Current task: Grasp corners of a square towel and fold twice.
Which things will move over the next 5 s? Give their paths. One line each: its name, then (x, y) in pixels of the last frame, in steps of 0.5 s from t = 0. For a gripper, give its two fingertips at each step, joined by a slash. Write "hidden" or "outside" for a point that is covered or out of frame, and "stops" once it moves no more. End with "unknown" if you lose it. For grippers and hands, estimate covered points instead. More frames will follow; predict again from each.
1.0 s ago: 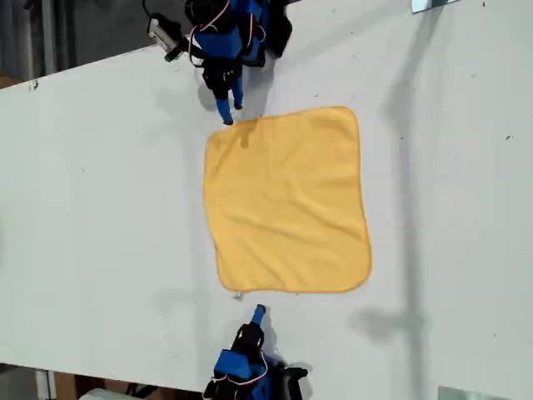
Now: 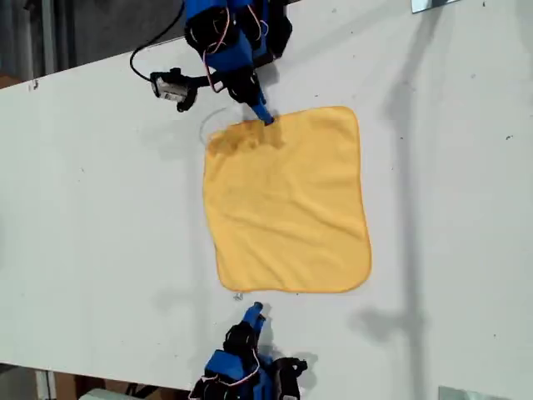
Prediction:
yellow towel: (286, 202) (286, 202) (286, 202) (286, 202) (286, 202) (287, 201) (279, 201) (257, 204) (235, 207) (215, 211) (211, 211)
robot's left gripper: (262, 313)/(262, 306) (283, 306)/(283, 297) (291, 302)/(292, 293) (297, 302)/(299, 294) (326, 286)/(332, 274) (356, 279)/(364, 266) (358, 280)/(358, 279) (314, 268)/(314, 268) (228, 273)/(228, 273) (169, 290)/(169, 290) (195, 287)/(195, 287)
robot's right gripper: (261, 101)/(265, 116) (286, 109)/(296, 128) (321, 109)/(333, 126) (332, 116)/(333, 117) (332, 116)/(332, 116) (333, 115)/(334, 116) (333, 116)/(333, 116) (288, 135)/(288, 135) (205, 144)/(205, 144) (162, 139)/(162, 139) (179, 133)/(179, 133)

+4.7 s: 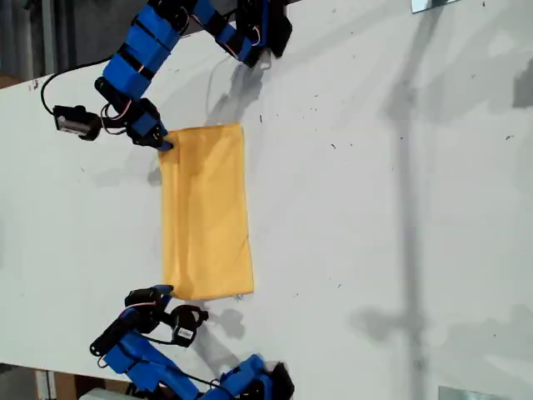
yellow towel: (207, 212) (215, 210) (223, 208) (229, 206) (230, 204) (229, 195) (225, 175) (225, 193) (230, 211) (236, 217) (236, 217)
robot's left gripper: (170, 290)/(170, 290) (215, 289)/(215, 289) (232, 284)/(232, 284) (230, 289)/(232, 273) (220, 309)/(220, 295) (228, 320)/(227, 307) (238, 315)/(237, 303) (242, 313)/(241, 302) (245, 316)/(244, 305) (245, 317)/(243, 307) (250, 316)/(247, 308)
robot's right gripper: (167, 139)/(167, 139) (196, 133)/(196, 133) (214, 129)/(214, 129) (213, 126)/(217, 152) (214, 119)/(218, 148) (218, 116)/(219, 120) (210, 102)/(210, 103) (193, 158)/(193, 159) (203, 212)/(203, 212) (203, 218)/(212, 233) (206, 143)/(206, 163)

